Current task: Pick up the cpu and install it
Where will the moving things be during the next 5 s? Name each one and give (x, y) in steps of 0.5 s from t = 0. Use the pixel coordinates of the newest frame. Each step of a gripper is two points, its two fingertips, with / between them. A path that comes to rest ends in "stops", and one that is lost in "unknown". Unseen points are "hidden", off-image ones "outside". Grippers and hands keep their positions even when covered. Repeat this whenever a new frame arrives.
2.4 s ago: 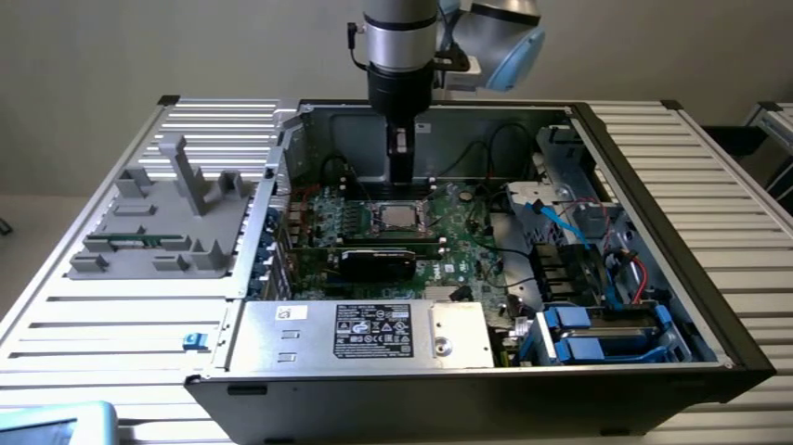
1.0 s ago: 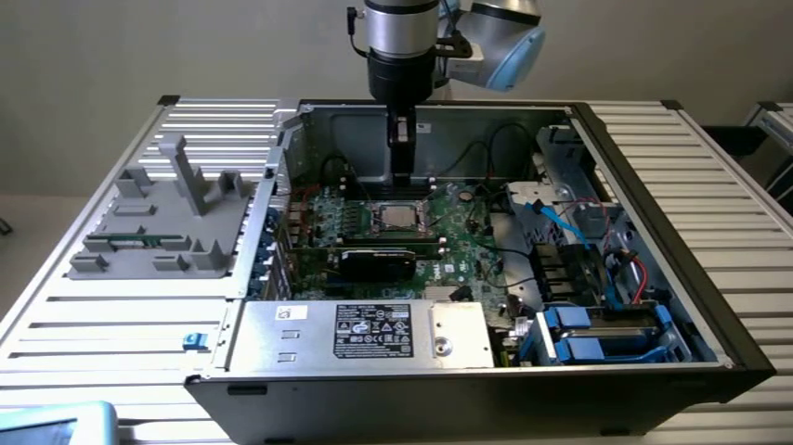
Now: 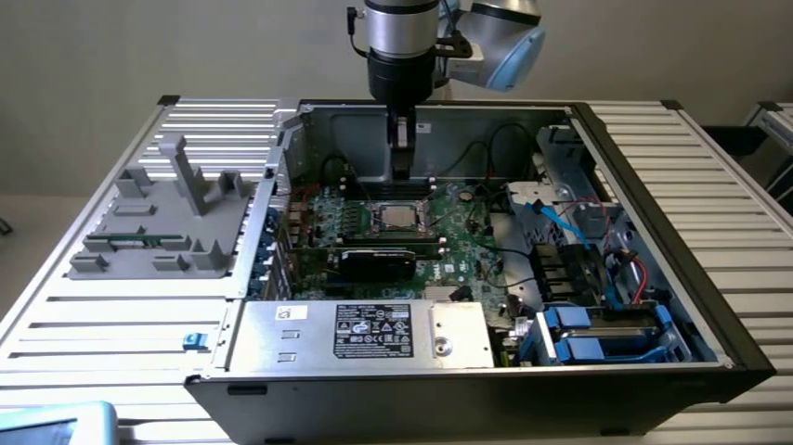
gripper: (401, 181)/(400, 168) (401, 176)/(401, 173) (401, 175)/(401, 174) (407, 176)/(407, 175) (407, 181)/(407, 180) (410, 184)/(410, 183) (413, 186)/(412, 185) (414, 188)/(414, 187) stops

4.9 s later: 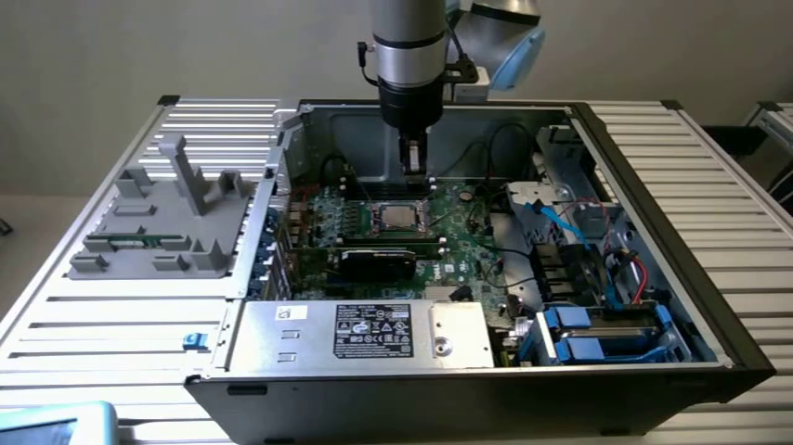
gripper: (415, 191)/(415, 191) (416, 194)/(416, 193) (415, 198)/(415, 198) (414, 203)/(414, 202) (414, 207)/(414, 206) (417, 209)/(417, 208) stops

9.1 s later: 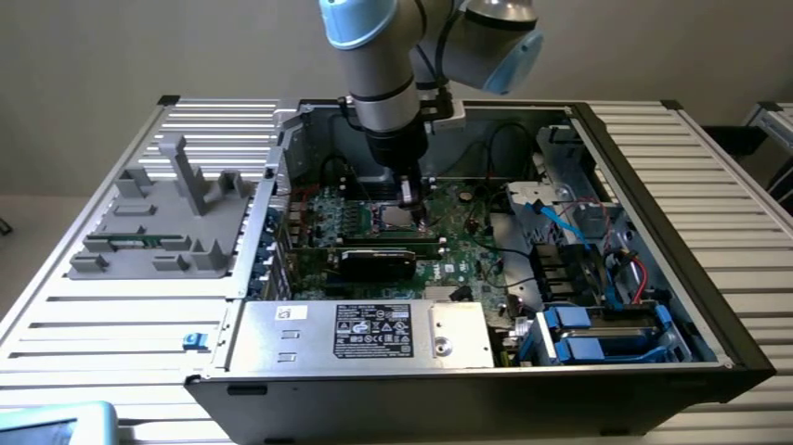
gripper: (418, 216)/(418, 215) (417, 216)/(417, 215) (417, 216)/(417, 215) (417, 215)/(417, 214) (418, 209)/(418, 208) (419, 198)/(419, 197) (420, 190)/(420, 190) (421, 190)/(421, 189) (421, 193)/(421, 192) (421, 197)/(421, 197) (420, 202)/(420, 201)

